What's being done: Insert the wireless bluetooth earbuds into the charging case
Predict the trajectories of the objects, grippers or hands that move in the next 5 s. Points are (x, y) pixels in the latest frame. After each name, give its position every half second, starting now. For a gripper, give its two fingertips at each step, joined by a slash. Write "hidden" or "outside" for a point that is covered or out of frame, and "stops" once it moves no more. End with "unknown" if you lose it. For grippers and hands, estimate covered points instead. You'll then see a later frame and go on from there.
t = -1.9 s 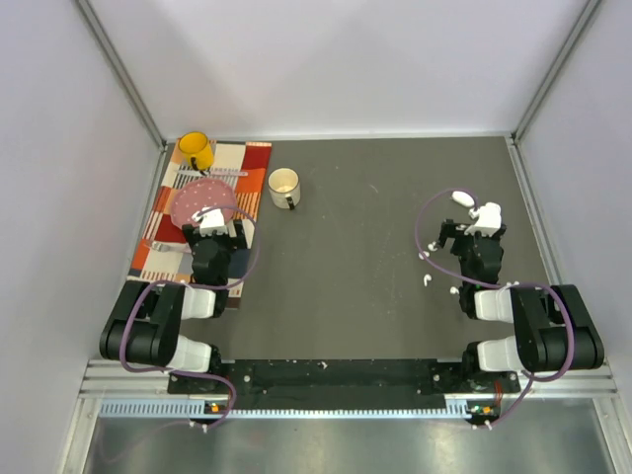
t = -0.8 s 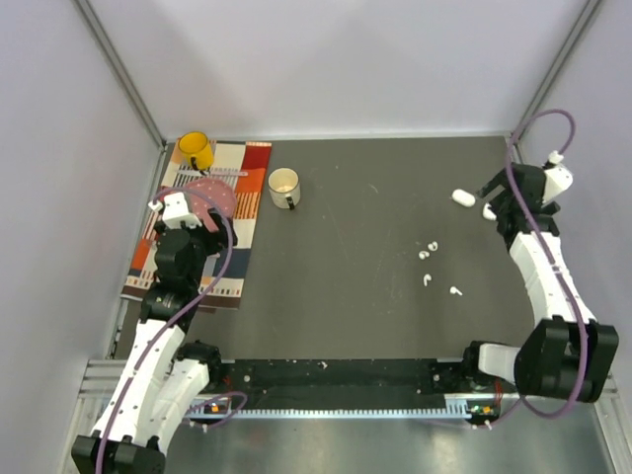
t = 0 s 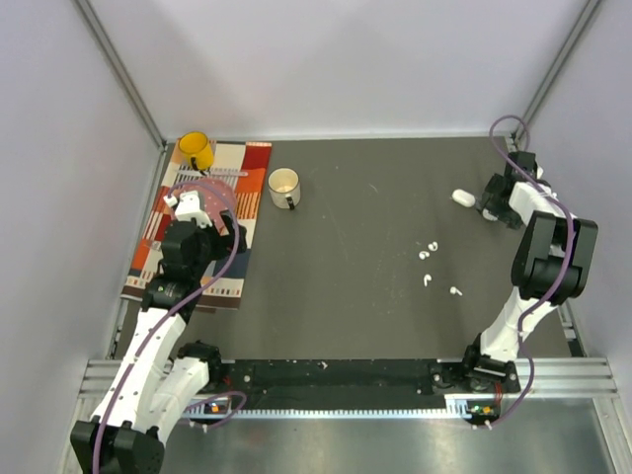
white earbud charging case: (491, 212) (491, 212) (491, 212) (492, 212) (493, 211) (489, 219) (484, 226) (484, 226) (484, 226) (463, 197) (406, 207)
robot's left gripper: (210, 235)/(243, 229) (210, 235)/(243, 229) (209, 235)/(242, 229) (210, 235)/(242, 228) (214, 235)/(246, 229) (219, 234)/(251, 230) (220, 235)/(252, 231) (221, 235)/(253, 231) (221, 235)/(253, 231) (226, 232)/(257, 230) (260, 225)/(283, 230)
robot's right gripper: (483, 214)/(506, 225) (485, 215)/(504, 221) (485, 215)/(501, 220) (486, 215)/(503, 219) (487, 215)/(499, 218) (482, 223)/(494, 227) (472, 227)/(493, 233) (469, 226)/(489, 233) (478, 227)/(489, 233) (460, 207)/(472, 212) (399, 214)/(410, 205)

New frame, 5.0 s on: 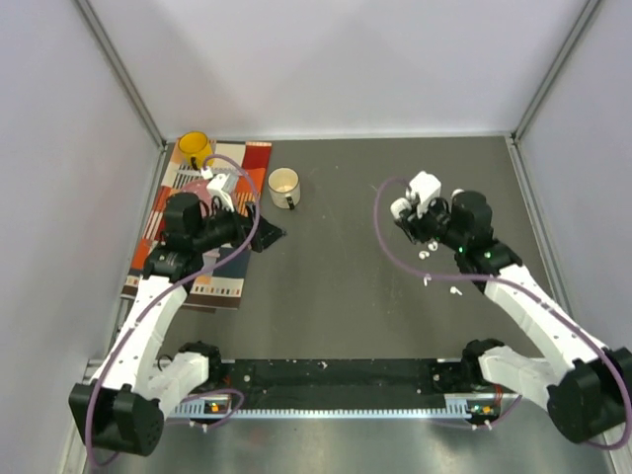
white earbud charging case: (401, 208) (391, 218) (381, 227) (372, 236) (371, 233) (372, 232) (354, 222) (326, 227) (326, 231) (328, 231) (331, 231)
robot's left gripper: (263, 226)/(285, 231) (314, 234)/(332, 245) (335, 224)/(355, 237) (353, 224)/(370, 238) (359, 231)/(373, 241) (369, 235)/(374, 239) (350, 224)/(356, 228) (323, 227)/(330, 232) (325, 237)/(331, 243) (327, 232)/(331, 239) (332, 230)/(337, 237)
robot's right gripper: (397, 219)/(408, 208) (381, 235)/(388, 219) (371, 246)/(376, 230) (369, 245)/(374, 229) (368, 242)/(374, 226) (369, 242)/(375, 226) (369, 225)/(395, 201) (387, 222)/(412, 224) (374, 233)/(393, 245) (361, 222)/(367, 237) (347, 219)/(351, 241)

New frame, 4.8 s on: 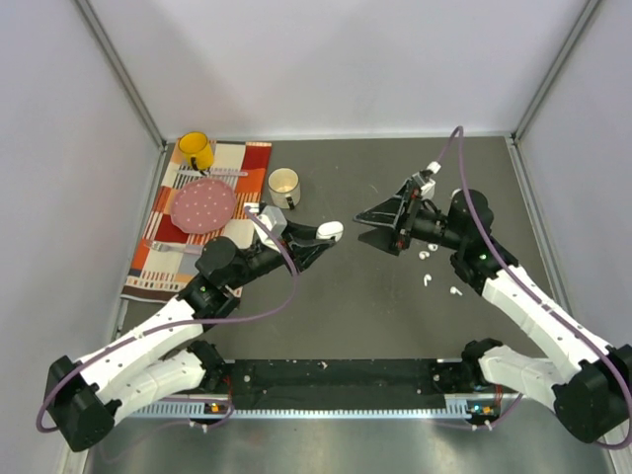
white earbud charging case: (330, 231) (333, 230) (335, 230) (336, 230) (337, 230) (337, 229) (338, 228) (332, 235) (320, 248) (325, 254) (330, 259)
robot's left gripper: (329, 232)/(334, 239) (334, 228)/(339, 236) (335, 228)/(340, 236) (336, 229)/(341, 237) (338, 229)/(342, 237) (339, 226)/(344, 234) (341, 226)/(346, 233) (333, 237)/(337, 244) (323, 243)/(328, 252) (331, 250)/(335, 259) (339, 258)/(342, 267)
robot's right gripper: (355, 218)/(359, 236) (336, 220)/(337, 242) (336, 221)/(335, 235) (337, 222)/(336, 235) (338, 223)/(337, 235) (338, 220)/(337, 233) (338, 220)/(337, 233) (338, 222)/(344, 239) (350, 241)/(367, 235) (343, 255)/(358, 241) (336, 258)/(353, 245)

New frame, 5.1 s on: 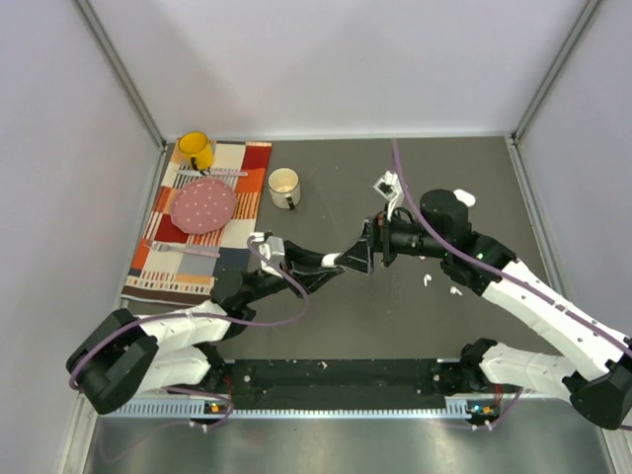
white earbud charging case: (332, 261) (329, 258) (323, 255) (316, 255) (314, 262) (315, 263) (317, 260) (318, 257) (318, 254) (316, 251) (315, 249)
robot's left gripper: (340, 259)/(343, 267) (337, 254)/(339, 263) (330, 251)/(333, 261) (323, 256)/(326, 266) (320, 262)/(323, 272) (318, 262)/(322, 272) (324, 258)/(327, 268) (322, 255)/(326, 264) (324, 254)/(328, 264) (323, 250)/(327, 260) (322, 248)/(326, 258)
robot's right gripper: (335, 260)/(352, 246) (336, 263)/(351, 248) (329, 258)/(345, 242) (319, 244)/(335, 230) (340, 217)/(360, 206) (379, 216)/(396, 220) (341, 249)/(347, 252) (329, 255)/(334, 260) (320, 255)/(323, 260) (320, 255)/(321, 257) (320, 253)/(320, 256)

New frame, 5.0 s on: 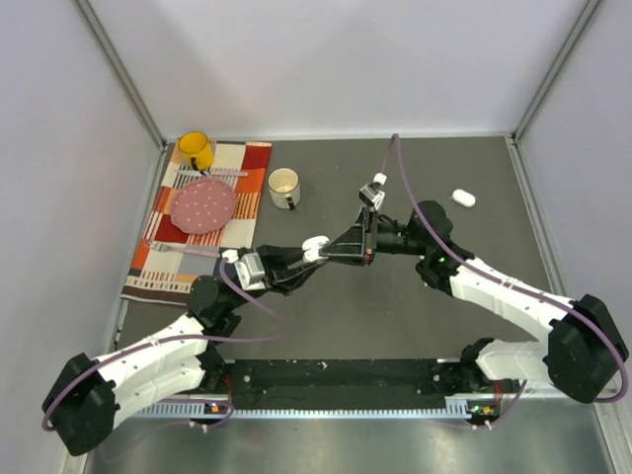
white earbud charging case: (315, 249) (315, 249) (315, 249) (315, 249) (307, 245) (300, 249) (306, 253) stops
robot's left gripper: (322, 248)/(326, 258) (322, 248)/(326, 258) (321, 247)/(326, 259) (322, 248)/(326, 258) (314, 245)/(319, 254) (307, 248)/(312, 257) (313, 253)/(317, 262) stops
robot's right gripper: (320, 253)/(320, 256) (320, 253)/(320, 255) (320, 253)/(320, 255) (320, 253)/(320, 255) (327, 251)/(333, 257) (395, 240)/(416, 247) (441, 264)/(461, 273) (457, 276)/(476, 290) (447, 280)/(465, 294) (448, 273)/(465, 287) (443, 268)/(458, 281)

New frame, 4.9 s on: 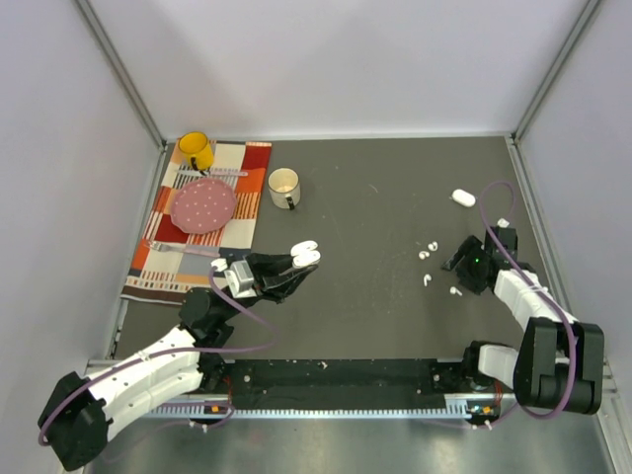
robot's right gripper: (444, 268)/(460, 281) (449, 278)/(462, 294) (453, 284)/(464, 297) (449, 283)/(460, 296) (448, 289)/(457, 300) (451, 287)/(462, 296) stops

